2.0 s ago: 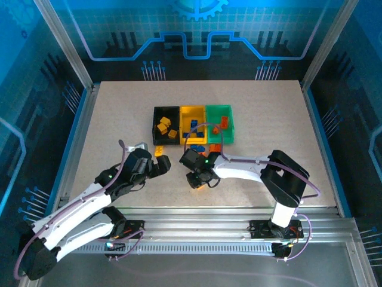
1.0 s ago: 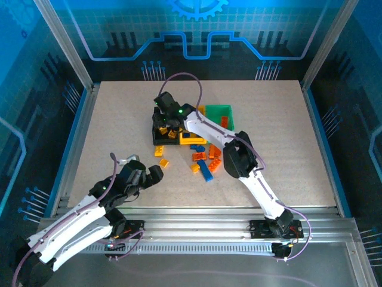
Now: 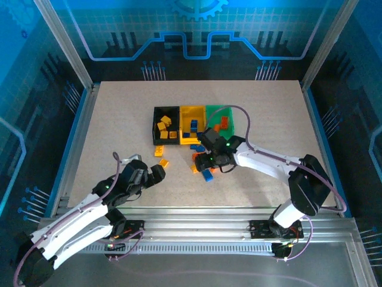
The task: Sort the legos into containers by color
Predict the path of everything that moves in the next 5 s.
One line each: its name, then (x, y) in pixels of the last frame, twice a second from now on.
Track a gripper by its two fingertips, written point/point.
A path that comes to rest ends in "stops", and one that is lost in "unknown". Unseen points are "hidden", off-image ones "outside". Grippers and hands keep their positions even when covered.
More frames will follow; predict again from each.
long blue brick: (207, 174) (207, 174) (210, 176) (204, 162) (196, 142) (187, 123) stops
long orange brick: (215, 164) hidden hidden hidden hidden (215, 164) (215, 164) (215, 165) (221, 163) (227, 154) (223, 139)
robot's right gripper: (200, 165)/(215, 161) (202, 179)/(214, 175) (206, 179)/(213, 177) (204, 159)/(210, 157) (185, 127)/(192, 126) (185, 125)/(198, 125) (211, 155)/(225, 157) (209, 160)/(222, 162) (218, 164)/(224, 166) (224, 136)/(231, 136) (214, 118)/(222, 118)

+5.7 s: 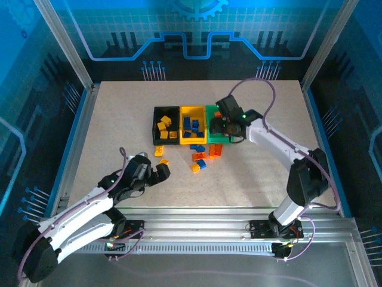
long orange brick: (212, 151) (212, 151) (214, 152) (217, 148) (216, 126) stops
robot's left gripper: (148, 178)/(166, 170) (149, 178)/(167, 171) (150, 178)/(168, 170) (150, 178)/(168, 171) (151, 179)/(169, 172) (153, 179)/(171, 172) (179, 165)/(195, 166) (190, 162)/(203, 167) (189, 165)/(201, 171) (192, 169)/(198, 172) (177, 149)/(183, 150)
robot's right gripper: (215, 128)/(229, 129) (208, 150)/(218, 150) (211, 151)/(217, 151) (214, 147)/(219, 147) (214, 119)/(218, 119) (212, 122)/(222, 122) (219, 128)/(230, 130) (227, 139)/(238, 141) stops

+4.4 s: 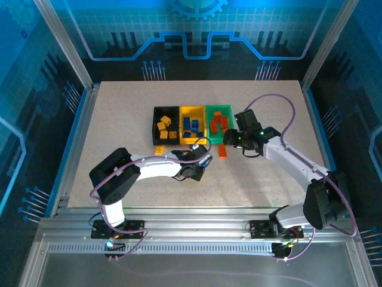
small blue brick: hidden (202, 163) (202, 163) (202, 163) (202, 163) hidden hidden hidden (187, 132) stops
robot's left gripper: (191, 169)/(198, 172) (185, 158)/(190, 160) (160, 128)/(165, 128) (160, 119)/(171, 116) (161, 123)/(180, 117) (151, 164)/(169, 157) (144, 175)/(161, 166) (142, 175)/(160, 166) (142, 177)/(160, 168) stops
robot's right gripper: (227, 138)/(239, 141) (229, 139)/(240, 141) (228, 140)/(239, 142) (225, 149)/(237, 151) (212, 156)/(226, 156) (196, 162)/(209, 158) (197, 166)/(203, 163) (188, 130)/(195, 129) (185, 123)/(198, 122) (200, 133)/(215, 132) (215, 152)/(229, 151)

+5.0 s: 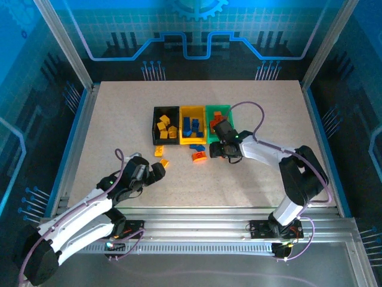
long orange brick: (222, 151) (222, 151) hidden hidden (217, 126) stops
small yellow brick: (164, 163) (164, 163) (164, 163) (164, 163) (164, 163) hidden hidden (178, 186) (178, 186) (178, 186) hidden
robot's left gripper: (143, 178)/(160, 169) (143, 179)/(161, 169) (143, 179)/(161, 170) (144, 179)/(161, 169) (144, 179)/(162, 170) (153, 169)/(169, 163) (156, 161)/(169, 159) (160, 160)/(168, 160) (166, 165)/(183, 165) (172, 183)/(186, 185) (173, 184)/(180, 186)
robot's right gripper: (215, 152)/(229, 151) (219, 153)/(228, 153) (220, 152)/(227, 152) (214, 126)/(221, 126) (212, 120)/(226, 120) (215, 132)/(229, 132) (218, 135)/(232, 135) (219, 134)/(233, 135) (220, 135)/(234, 136) (223, 137)/(238, 139) (226, 139)/(241, 141)

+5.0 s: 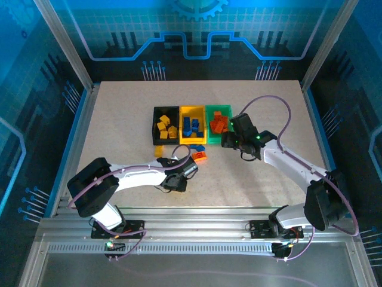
robot's left gripper: (173, 184)/(181, 186) (175, 181)/(181, 182) (167, 130)/(172, 129) (162, 117)/(174, 115) (150, 143)/(168, 138) (152, 158)/(167, 155) (153, 152)/(161, 150) (163, 153)/(169, 151) (163, 119)/(169, 117) (160, 121)/(179, 114) (160, 144)/(179, 138)
robot's right gripper: (226, 139)/(241, 141) (226, 139)/(240, 140) (226, 139)/(240, 141) (226, 139)/(241, 141) (226, 139)/(240, 141) (225, 139)/(239, 141) (225, 139)/(240, 141) (226, 138)/(240, 141) (225, 139)/(239, 142) (222, 146)/(237, 147) (195, 160)/(215, 156)

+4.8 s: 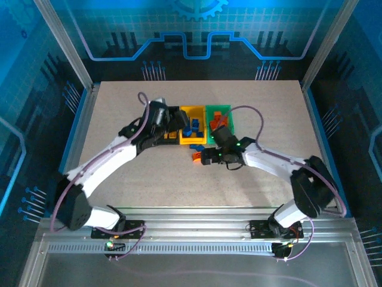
curved orange brick: (199, 157) (199, 157) (199, 157) hidden hidden hidden (220, 120) stops
robot's left gripper: (163, 124)/(183, 117) (153, 156)/(171, 149) (148, 161)/(166, 153) (148, 162)/(166, 153) (147, 168)/(164, 159) (147, 169)/(164, 160) (147, 170)/(164, 161) (147, 172)/(164, 163) stops
robot's right gripper: (205, 158)/(223, 156) (192, 156)/(211, 153) (192, 158)/(207, 154) (195, 159)/(206, 156) (208, 131)/(220, 131) (209, 116)/(226, 118) (199, 143)/(216, 143) (192, 152)/(210, 151) (190, 146)/(208, 146) (194, 146)/(209, 146) (201, 151)/(219, 152)

